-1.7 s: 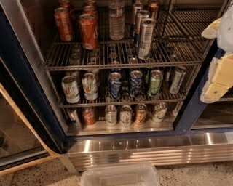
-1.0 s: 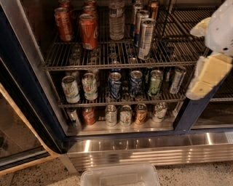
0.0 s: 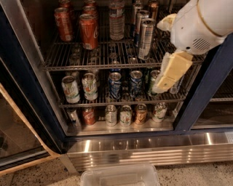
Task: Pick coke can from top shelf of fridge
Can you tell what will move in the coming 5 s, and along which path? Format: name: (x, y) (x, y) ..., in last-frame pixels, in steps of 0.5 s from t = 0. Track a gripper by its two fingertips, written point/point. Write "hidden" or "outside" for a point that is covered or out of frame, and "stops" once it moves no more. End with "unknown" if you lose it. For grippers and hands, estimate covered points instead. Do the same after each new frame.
robot gripper: (154, 90)/(157, 26) (131, 83)/(133, 15) (123, 81)/(125, 12) (108, 84)/(118, 14) (96, 76)/(113, 8) (88, 67)/(111, 0) (86, 64)/(114, 0) (80, 53)/(119, 0) (70, 49)/(110, 0) (62, 50)/(99, 0) (51, 49)/(86, 0)

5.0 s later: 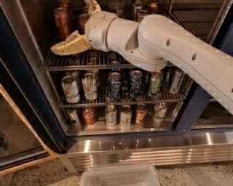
robot gripper: (51, 49)/(86, 0) (41, 50)/(82, 4) (32, 52)/(78, 9) (25, 52)/(74, 12) (23, 48)/(71, 13) (22, 45)/(68, 14) (21, 43)/(70, 14) (21, 42)/(72, 14) (21, 40)/(69, 15) (33, 30)/(54, 19) (34, 28)/(55, 18)

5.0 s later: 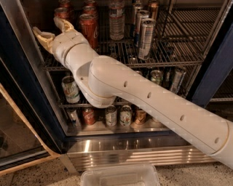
robot gripper: (34, 28)/(55, 18) (34, 27)/(57, 17) (31, 27)/(58, 16) (31, 26)/(56, 16) (32, 25)/(56, 15) (32, 25)/(57, 16) (32, 25)/(58, 16) (33, 25)/(61, 15) (35, 24)/(63, 14) (38, 22)/(65, 13) (40, 20)/(67, 12)

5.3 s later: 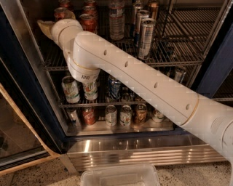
robot gripper: (38, 21)/(68, 11) (38, 20)/(67, 12) (40, 19)/(65, 12) (41, 20)/(66, 13) (39, 20)/(67, 12) (39, 21)/(68, 13) (41, 20)/(67, 13) (43, 21)/(68, 14) (43, 22)/(68, 14) (43, 23)/(68, 14) (44, 24)/(70, 15)

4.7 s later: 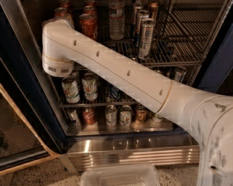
robot gripper: (43, 23)/(68, 15) (45, 25)/(71, 16) (46, 27)/(74, 17) (48, 25)/(75, 17) (50, 24)/(75, 16) (50, 23)/(74, 15) (51, 22)/(73, 15) (50, 22)/(72, 15) (50, 22)/(72, 15) stops

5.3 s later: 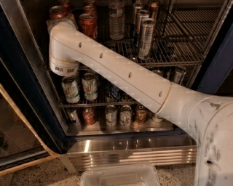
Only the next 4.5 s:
red coke can: (60, 24) (59, 24) (58, 24) (56, 23) (53, 22) (51, 24) (47, 25) (44, 23) (44, 23) (41, 26)
robot gripper: (47, 21)/(71, 14) (46, 21)/(70, 15) (44, 21)/(69, 15) (41, 20)/(67, 14) (38, 19)/(65, 12) (34, 20)/(63, 14) (28, 21)/(59, 14) (25, 20)/(58, 10) (25, 21)/(58, 9) (18, 23)/(55, 13)

